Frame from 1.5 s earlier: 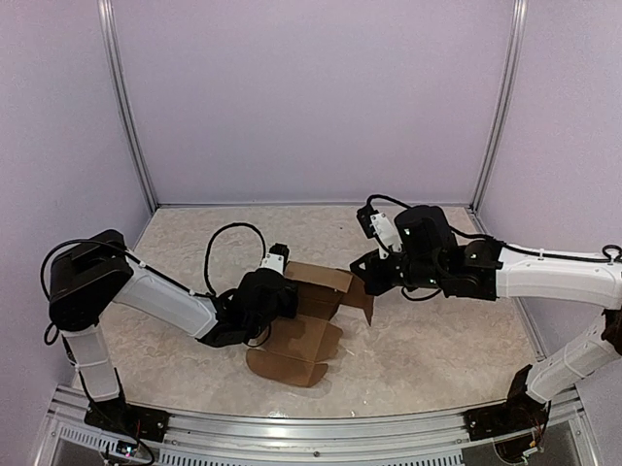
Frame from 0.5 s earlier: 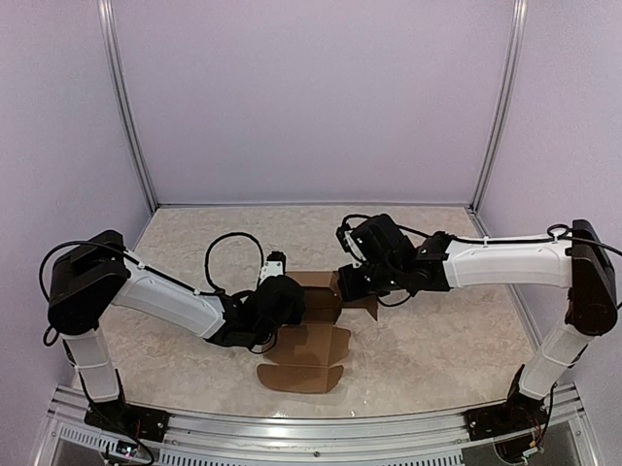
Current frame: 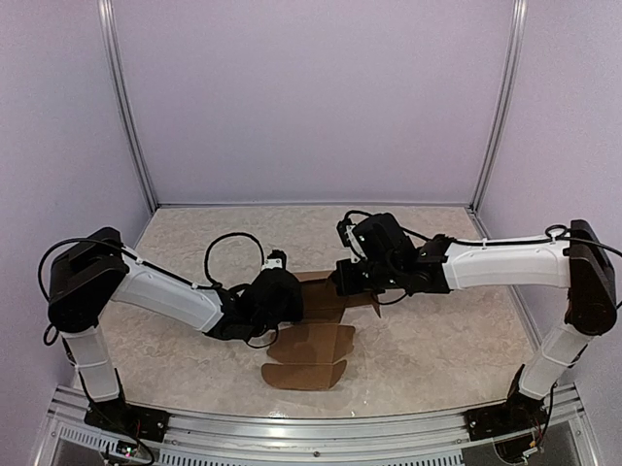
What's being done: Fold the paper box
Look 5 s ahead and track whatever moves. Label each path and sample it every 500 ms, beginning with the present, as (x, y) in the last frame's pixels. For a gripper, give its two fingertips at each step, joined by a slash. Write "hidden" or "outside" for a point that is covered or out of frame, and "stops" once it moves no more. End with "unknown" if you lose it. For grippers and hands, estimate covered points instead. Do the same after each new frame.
brown cardboard box: (316, 326) (318, 315) (320, 303) (317, 286) (316, 271) (319, 264) (318, 263) (311, 267) (302, 271) (290, 282) (282, 299)
robot's left gripper: (294, 296)/(295, 296) (305, 287)/(307, 287) (305, 281)/(306, 280) (294, 272)/(295, 271) (299, 257)/(300, 256) (305, 258)/(306, 257) (307, 254)/(308, 254) (300, 254)/(301, 253) (283, 240)/(284, 240) (273, 244)/(274, 244) (270, 255)/(271, 255)
robot's right gripper: (332, 278)/(332, 278) (329, 263)/(329, 263) (340, 247)/(340, 247) (373, 245)/(373, 245) (377, 264)/(377, 264) (348, 250)/(348, 250) (337, 251)/(337, 251) (341, 260)/(341, 260) (370, 266)/(373, 263) (382, 281)/(391, 265) (364, 278)/(376, 256)

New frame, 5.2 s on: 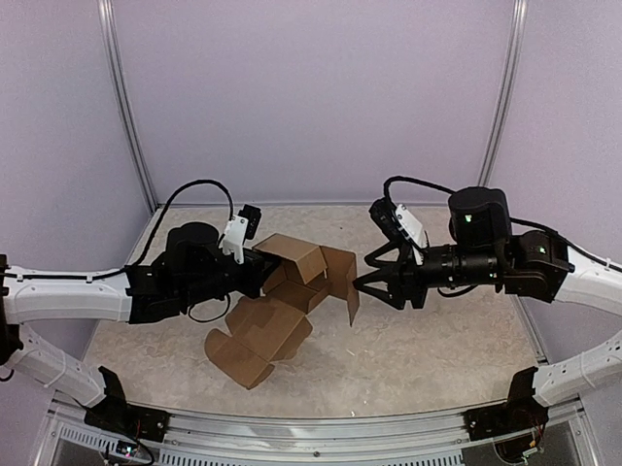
brown cardboard box: (284, 305) (284, 308) (283, 308) (280, 301) (276, 298) (276, 299) (277, 299) (282, 300) (292, 300) (311, 305) (317, 319)
robot's left gripper: (277, 259)/(278, 260) (282, 260)/(283, 261) (282, 259)/(283, 259) (276, 251)/(278, 251) (267, 252)/(269, 252) (263, 253)/(264, 253) (263, 253)/(264, 253) (261, 255)/(263, 255) (260, 259)/(276, 259) (258, 259)/(288, 260) (242, 258)/(268, 262)
robot's right gripper: (356, 283)/(367, 260) (338, 284)/(349, 264) (327, 280)/(338, 263) (321, 268)/(334, 255) (306, 266)/(321, 255) (297, 260)/(315, 251) (300, 257)/(318, 250) (305, 255)/(310, 253) (310, 253)/(313, 252) (314, 250)/(315, 250) (317, 275)/(317, 274)

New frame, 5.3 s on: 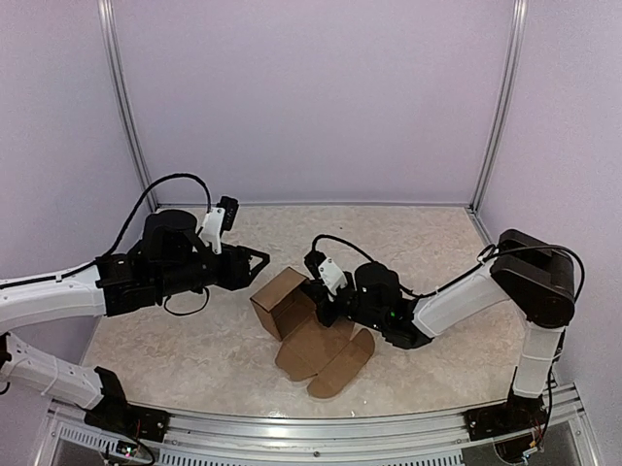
robot's left gripper: (251, 255)/(268, 258) (284, 286)/(284, 286) (293, 294)/(294, 294) stops
robot's right gripper: (302, 285)/(303, 285) (303, 295)/(303, 295) (306, 303)/(309, 300) (301, 305)/(309, 297) (300, 296)/(301, 296) (301, 305)/(304, 302) (301, 302)/(303, 300) (297, 296)/(303, 292) (297, 293)/(297, 293) (295, 301)/(303, 294) (309, 302)/(325, 287)

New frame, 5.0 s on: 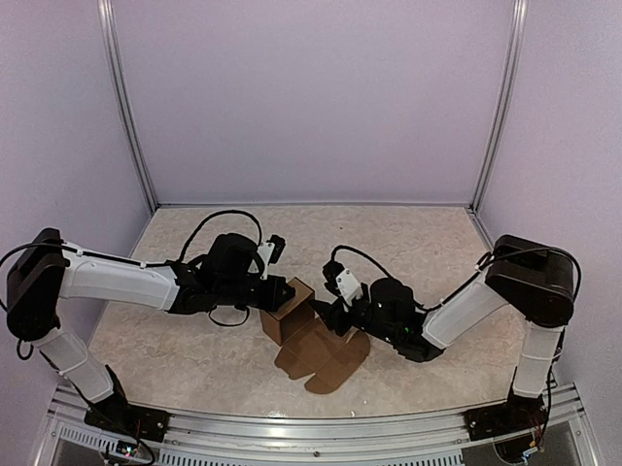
brown cardboard box: (312, 335) (313, 335) (313, 335) (313, 335) (314, 336) (314, 338) (315, 338) (314, 337) (313, 333) (312, 327) (323, 314)
robot's left gripper: (292, 293)/(293, 293) (293, 293)/(293, 293) (293, 293)/(294, 293) (294, 294)/(295, 294) (295, 295)/(295, 295) (295, 297)/(296, 297) (295, 297)/(295, 297) (295, 297)/(295, 297) (297, 299)/(298, 299) (297, 298)/(298, 298) (274, 269)/(281, 271)
robot's right gripper: (309, 302)/(325, 287) (342, 309)/(360, 294) (380, 326)/(401, 317) (385, 337)/(405, 335) (373, 346)/(391, 347) (361, 345)/(375, 348) (352, 351)/(364, 356) (350, 347)/(360, 354) (344, 332)/(352, 337) (351, 329)/(353, 329) (353, 309)/(353, 309)

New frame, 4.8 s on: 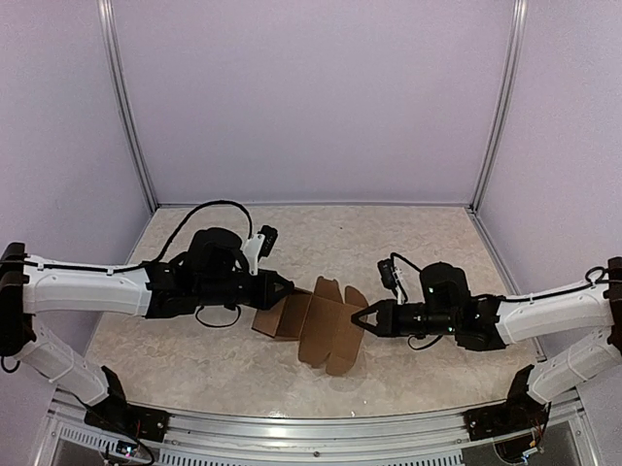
brown cardboard box: (313, 322) (334, 305) (353, 314) (361, 329) (340, 327) (321, 325) stops
robot's left gripper: (291, 287)/(293, 287) (254, 253)/(262, 254) (255, 266)/(262, 268) (269, 281)/(274, 283) (271, 281)/(276, 283) (266, 285)/(273, 288) (235, 275)/(256, 285) (254, 290)/(272, 307) (261, 304)/(276, 320) (253, 300)/(268, 315) (247, 294)/(262, 308)
robot's right gripper: (353, 319)/(353, 319) (358, 295)/(358, 295) (382, 285)/(382, 285) (389, 308)/(389, 308) (356, 299)/(357, 295) (342, 299)/(346, 281) (371, 299)/(381, 267) (383, 339)/(396, 306) (365, 324)/(380, 297) (357, 320)/(364, 305) (355, 319)/(358, 313)

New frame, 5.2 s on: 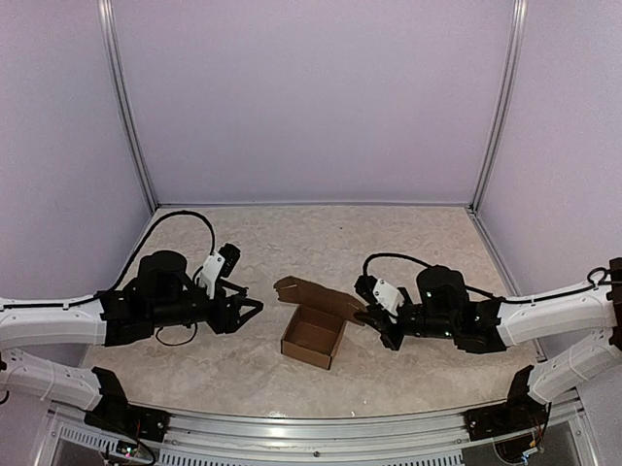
brown cardboard box: (316, 323) (308, 330) (301, 339) (300, 337) (300, 329) (298, 318) (303, 310) (309, 302) (313, 297) (315, 299) (317, 300)
robot's left gripper: (246, 292)/(261, 305) (242, 298)/(258, 313) (251, 307)/(262, 320) (261, 314)/(264, 318) (268, 313)/(269, 313) (264, 297)/(264, 297) (270, 293)/(270, 294) (277, 286)/(278, 287) (287, 287)/(288, 288) (293, 288)/(293, 288) (295, 291)/(296, 291)
robot's right gripper: (356, 315)/(356, 314) (352, 321)/(352, 321) (343, 325)/(343, 325) (339, 327)/(339, 327) (339, 319)/(339, 319) (327, 310)/(327, 310) (328, 284)/(328, 284) (329, 281)/(329, 281) (336, 286)/(336, 286) (339, 289)/(339, 289) (340, 290)/(340, 290)

